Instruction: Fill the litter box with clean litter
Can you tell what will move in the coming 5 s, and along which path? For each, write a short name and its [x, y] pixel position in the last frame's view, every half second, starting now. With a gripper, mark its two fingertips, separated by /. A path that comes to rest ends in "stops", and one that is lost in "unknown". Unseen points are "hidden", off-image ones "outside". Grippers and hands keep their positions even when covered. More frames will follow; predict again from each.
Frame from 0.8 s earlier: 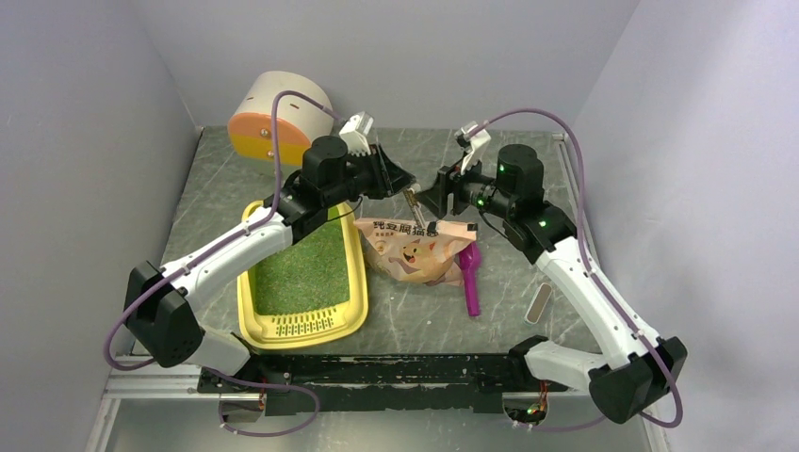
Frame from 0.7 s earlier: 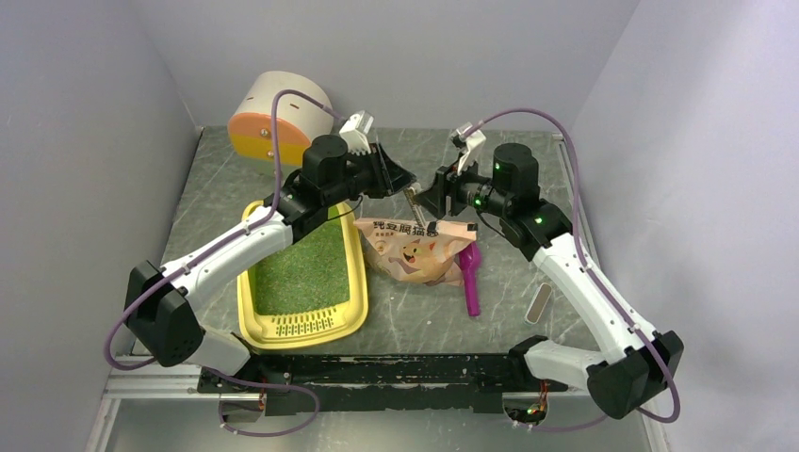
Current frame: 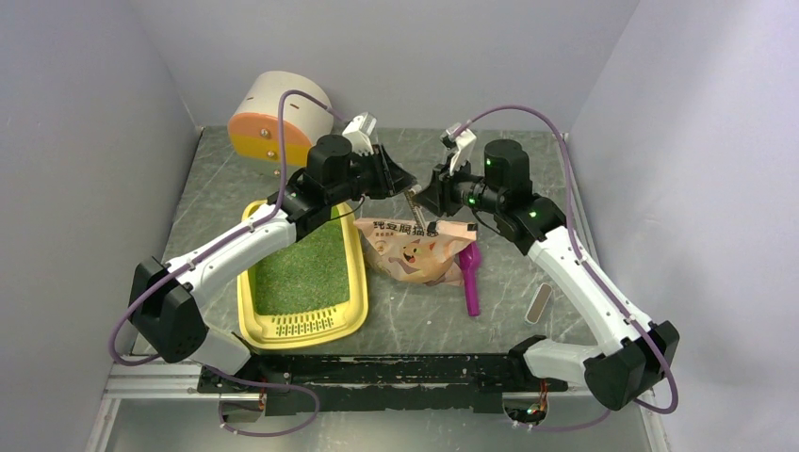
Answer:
long bag sealing clip: [416, 206] [416, 206] [424, 200] [430, 195] [428, 199] [420, 208] [422, 216] [430, 225] [435, 234] stops
robot's left gripper: [411, 179]/[416, 179] [411, 180]/[416, 179] [389, 174]/[418, 178] [390, 202]/[402, 238] [391, 208]/[393, 241] [393, 217]/[395, 243] [394, 223]/[395, 232] stops
robot's right gripper: [414, 196]/[420, 192] [414, 197]/[418, 193] [429, 195]/[429, 194] [447, 188]/[447, 188] [433, 198]/[433, 198] [425, 206]/[426, 205] [429, 216]/[430, 215] [438, 222]/[438, 221] [443, 233]/[443, 233] [441, 237]/[441, 235] [436, 243]/[440, 227]

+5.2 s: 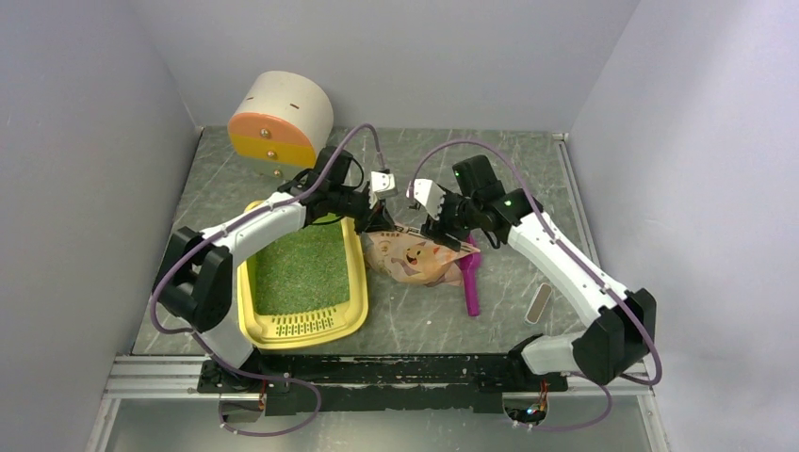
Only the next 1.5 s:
robot's left gripper: [396, 227]/[396, 229] [390, 199]/[396, 219] [338, 152]/[367, 168] [221, 156]/[260, 149]
robot's right gripper: [435, 241]/[441, 217] [455, 202]/[491, 179] [487, 171]/[527, 175] [497, 153]/[534, 161]

